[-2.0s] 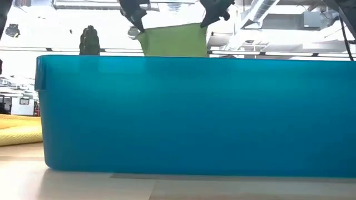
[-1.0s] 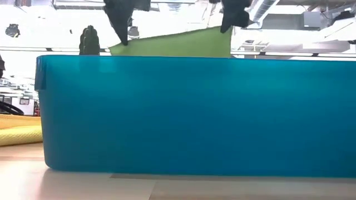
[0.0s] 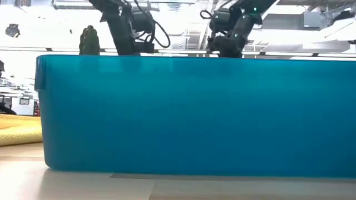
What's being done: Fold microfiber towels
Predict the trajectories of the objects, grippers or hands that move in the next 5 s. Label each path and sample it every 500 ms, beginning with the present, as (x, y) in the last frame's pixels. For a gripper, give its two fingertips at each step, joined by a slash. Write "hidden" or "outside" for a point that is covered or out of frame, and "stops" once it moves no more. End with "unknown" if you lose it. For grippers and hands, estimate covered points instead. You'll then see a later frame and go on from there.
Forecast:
left gripper: (135, 96)/(137, 96) (135, 106)/(137, 106) (136, 114)/(138, 114) (133, 118)/(144, 117) (128, 108)/(143, 106) (119, 106)/(135, 103) (106, 121)/(123, 119) (106, 127)/(118, 126) (104, 125)/(116, 124) (101, 123)/(114, 123) (105, 115)/(119, 113)
right gripper: (222, 92)/(224, 92) (222, 104)/(224, 104) (226, 115)/(228, 115) (222, 117)/(233, 118) (220, 106)/(234, 109) (223, 104)/(237, 107) (231, 119)/(244, 120) (238, 122)/(244, 123) (241, 121)/(246, 121) (244, 120)/(248, 120) (246, 119)/(249, 119)

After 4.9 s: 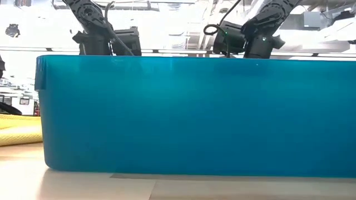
left gripper: (99, 122)/(112, 121) (133, 97)/(147, 92) (169, 109)/(180, 102) (180, 117)/(189, 112) (182, 120)/(187, 117) (181, 121)/(184, 120) (171, 119)/(173, 118) (165, 114)/(168, 113) (161, 108)/(164, 107) (159, 105)/(162, 104) (156, 101)/(159, 100)
right gripper: (246, 119)/(249, 119) (246, 119)/(249, 119) (245, 119)/(248, 119) (244, 119)/(247, 119) (241, 119)/(249, 120) (234, 115)/(246, 117) (208, 98)/(221, 103) (201, 99)/(213, 104) (199, 104)/(209, 108) (194, 104)/(203, 108) (191, 105)/(197, 108)

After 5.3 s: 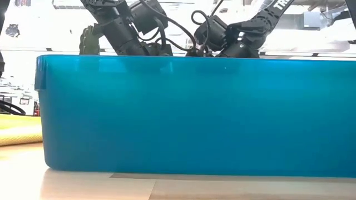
left gripper: (156, 101)/(159, 100) (155, 101)/(158, 100) (154, 101)/(157, 100) (154, 102)/(156, 100) (154, 102)/(156, 101) (154, 102)/(156, 101) (154, 102)/(156, 101) (154, 102)/(156, 101) (157, 98)/(162, 95) (160, 94)/(168, 90) (164, 90)/(174, 84)
right gripper: (191, 107)/(194, 108) (194, 99)/(200, 102) (196, 90)/(205, 96) (210, 102)/(221, 106) (216, 112)/(226, 115) (211, 110)/(219, 113) (205, 106)/(211, 108) (199, 102)/(202, 103) (199, 104)/(201, 105) (198, 107)/(201, 108) (197, 109)/(200, 111)

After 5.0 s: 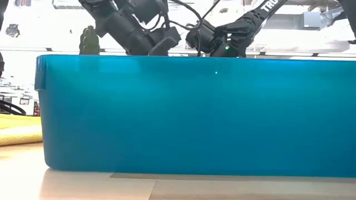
left gripper: (164, 90)/(174, 84) (161, 110)/(171, 106) (161, 111)/(164, 109) stops
right gripper: (197, 109)/(200, 111) (197, 109)/(200, 111) (193, 103)/(203, 107) (212, 106)/(223, 109) (214, 106)/(224, 109) (217, 109)/(227, 112) (220, 114)/(225, 116) (208, 107)/(211, 108) (205, 110)/(207, 111) (205, 114)/(209, 115) (207, 114)/(213, 116)

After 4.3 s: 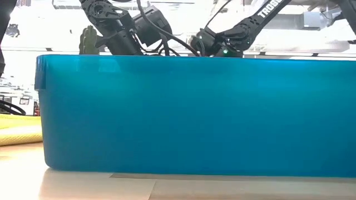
left gripper: (159, 111)/(162, 110) (159, 111)/(161, 110) (158, 112)/(161, 111) (157, 112)/(160, 111) (157, 112)/(160, 111) (157, 112)/(160, 111) (157, 112)/(160, 111) (156, 110)/(160, 108) (153, 103)/(161, 99) (150, 96)/(162, 91) (135, 88)/(148, 81)
right gripper: (205, 114)/(207, 115) (207, 114)/(211, 116) (208, 114)/(215, 116) (210, 114)/(219, 117) (209, 116)/(217, 118) (207, 117)/(214, 119) (204, 117)/(208, 118) (200, 114)/(203, 116) (195, 109)/(200, 112) (189, 103)/(197, 108) (179, 96)/(187, 101)

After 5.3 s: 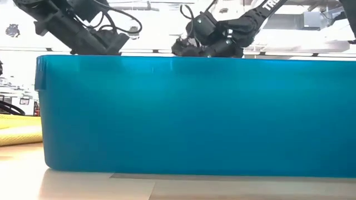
left gripper: (120, 94)/(132, 87) (118, 94)/(131, 87) (118, 94)/(131, 87) (118, 94)/(131, 87) (118, 94)/(131, 87) (118, 94)/(131, 87) (116, 96)/(128, 89) (104, 106)/(117, 98) (86, 121)/(100, 113) (81, 125)/(94, 116) (89, 129)/(102, 123)
right gripper: (167, 87)/(176, 94) (171, 99)/(176, 103) (171, 112)/(174, 114) (171, 112)/(174, 113) (171, 105)/(174, 107) (170, 119)/(172, 121) (170, 117)/(172, 119) (169, 105)/(172, 107) (169, 87)/(172, 89) (169, 83)/(172, 86) (169, 84)/(172, 86)

